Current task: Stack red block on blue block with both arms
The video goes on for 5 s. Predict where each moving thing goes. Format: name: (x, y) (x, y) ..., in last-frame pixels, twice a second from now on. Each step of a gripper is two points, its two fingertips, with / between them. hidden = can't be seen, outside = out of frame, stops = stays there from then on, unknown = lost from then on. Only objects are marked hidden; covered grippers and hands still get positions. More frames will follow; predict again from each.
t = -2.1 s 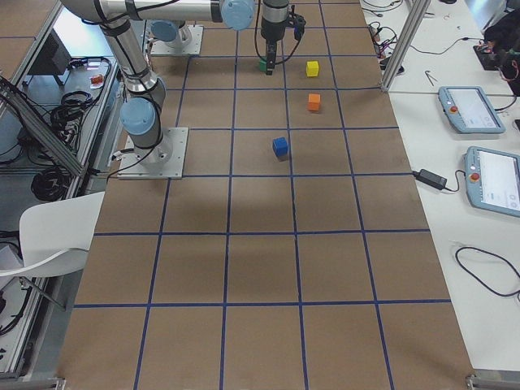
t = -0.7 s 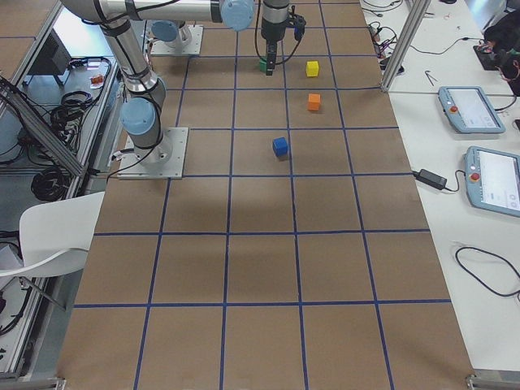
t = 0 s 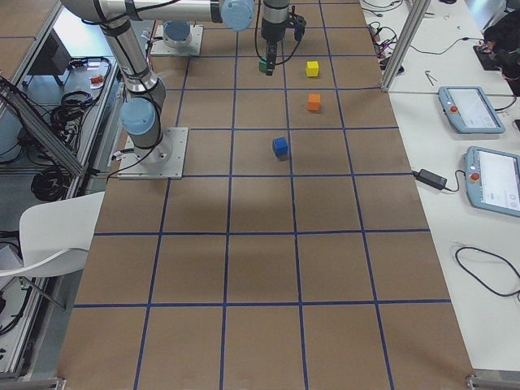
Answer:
red block: hidden hidden hidden hidden hidden hidden (283, 53) (283, 70) (282, 79) (282, 82) (281, 85)
robot's left gripper: outside/(274, 7) (269, 16)/(269, 24) (270, 22)/(269, 30) (269, 26)/(269, 31) (272, 24)/(272, 29) (281, 35)/(282, 41) (284, 54)/(284, 60) (284, 71)/(285, 78) (281, 80)/(281, 88) (285, 68)/(286, 80) (291, 31)/(290, 42)

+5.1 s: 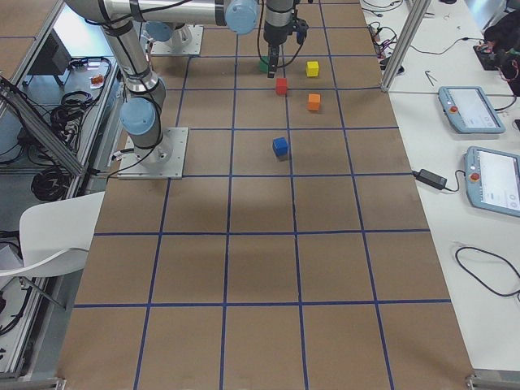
robot's left gripper: (290, 18)/(289, 29) outside outside stops
robot's right gripper: (271, 61)/(271, 77) (280, 65)/(280, 81) (285, 64)/(287, 79) (287, 63)/(288, 77) (286, 66)/(287, 80) (287, 71)/(288, 84) (285, 70)/(286, 84) (281, 73)/(282, 86) (279, 77)/(280, 90) (280, 81)/(280, 90) (286, 78)/(286, 86)

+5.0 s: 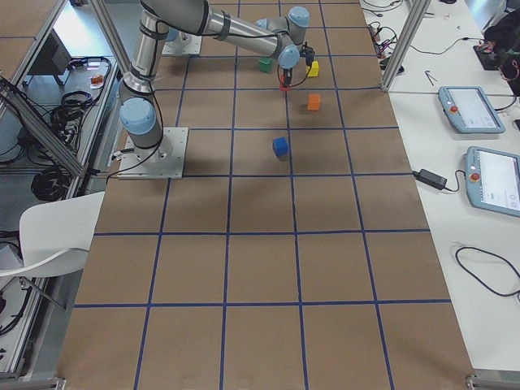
red block: (285, 83) (293, 86) (293, 98) (292, 109) (291, 120) (288, 129) (284, 136) (282, 137) stops
robot's right gripper: (286, 78)/(286, 86) (293, 81)/(293, 90) (291, 94)/(292, 104) (290, 103)/(292, 113) (289, 116)/(292, 126) (287, 125)/(291, 135) (282, 131)/(286, 141) (279, 133)/(283, 143) (279, 133)/(282, 144) (279, 123)/(284, 139) (274, 90)/(278, 108)

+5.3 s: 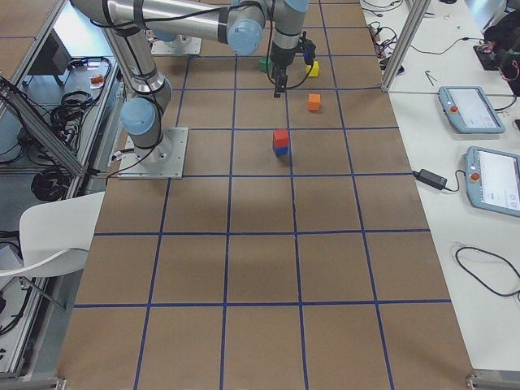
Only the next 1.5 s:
robot's right gripper: (274, 74)/(276, 92) (271, 64)/(272, 80) stops

